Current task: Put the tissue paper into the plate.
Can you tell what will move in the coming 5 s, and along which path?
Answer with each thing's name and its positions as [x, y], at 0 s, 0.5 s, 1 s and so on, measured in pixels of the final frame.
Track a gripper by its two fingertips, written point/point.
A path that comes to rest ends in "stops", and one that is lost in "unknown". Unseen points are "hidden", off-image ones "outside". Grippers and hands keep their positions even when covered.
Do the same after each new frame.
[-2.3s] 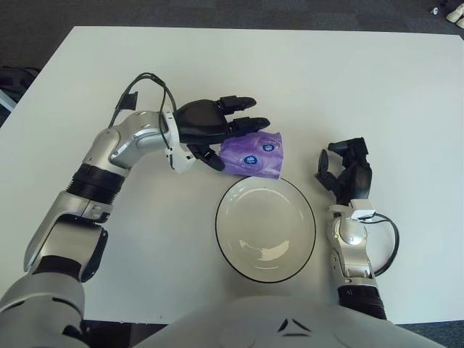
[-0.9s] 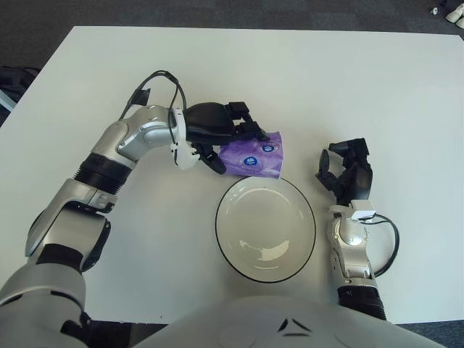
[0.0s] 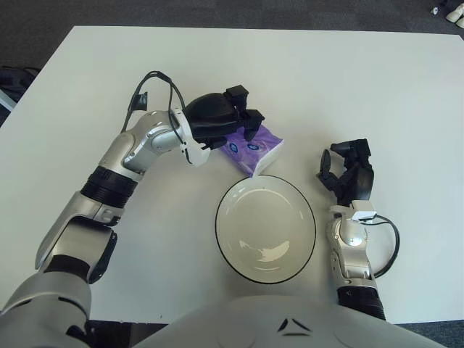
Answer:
purple tissue pack: [250, 145] [249, 145] [249, 144] [249, 143] [248, 143] [248, 143] [248, 143] [248, 143] [250, 143] [256, 143] [263, 143]
left gripper: [228, 140]/[248, 140] [227, 139]/[246, 140] [228, 138]/[245, 140] [228, 139]/[247, 139] [225, 142]/[263, 125] [222, 145]/[275, 115] [219, 150]/[276, 117] [214, 156]/[272, 127] [214, 162]/[274, 133] [220, 171]/[281, 142] [229, 175]/[290, 145]

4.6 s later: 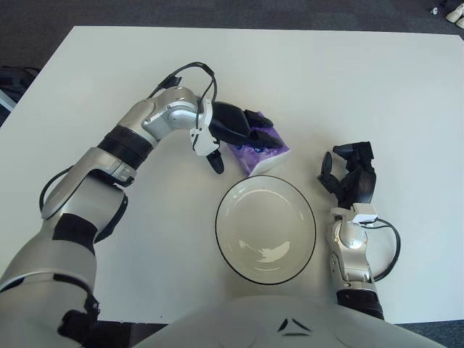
purple tissue pack: [257, 143] [265, 144] [276, 141] [275, 137] [270, 130] [268, 126] [264, 123] [258, 120] [251, 114] [248, 101] [252, 97]
left gripper: [221, 173]/[283, 144] [231, 175]/[291, 145] [244, 173]/[302, 141] [257, 161]/[297, 138] [261, 150]/[289, 137] [260, 145]/[286, 135] [255, 142]/[282, 133] [248, 139]/[276, 129] [242, 134]/[269, 121] [238, 120]/[262, 100] [239, 117]/[265, 91]

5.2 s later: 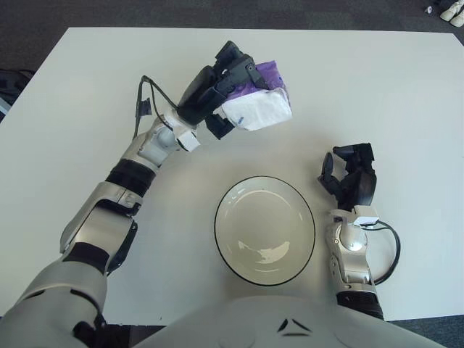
purple tissue pack: [254, 96] [260, 146] [264, 187] [262, 196] [257, 199] [257, 206] [259, 223] [260, 224] [268, 205] [272, 200] [270, 200]
left gripper: [239, 117]/[268, 89] [237, 160]/[274, 143] [235, 194]/[278, 189] [233, 196]/[275, 204] [230, 197]/[268, 209] [224, 203]/[266, 207] [218, 217]/[285, 200] [214, 225]/[297, 194] [211, 223]/[296, 189] [215, 203]/[297, 165] [216, 171]/[283, 123]

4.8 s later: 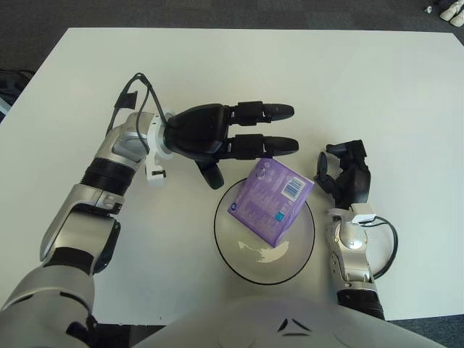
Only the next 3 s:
left gripper: [218, 188]/[298, 146] [212, 145]/[260, 88] [212, 108]/[221, 89] [210, 106]/[214, 98] [206, 108]/[207, 101] [208, 123]/[208, 114] [211, 125]/[212, 115]

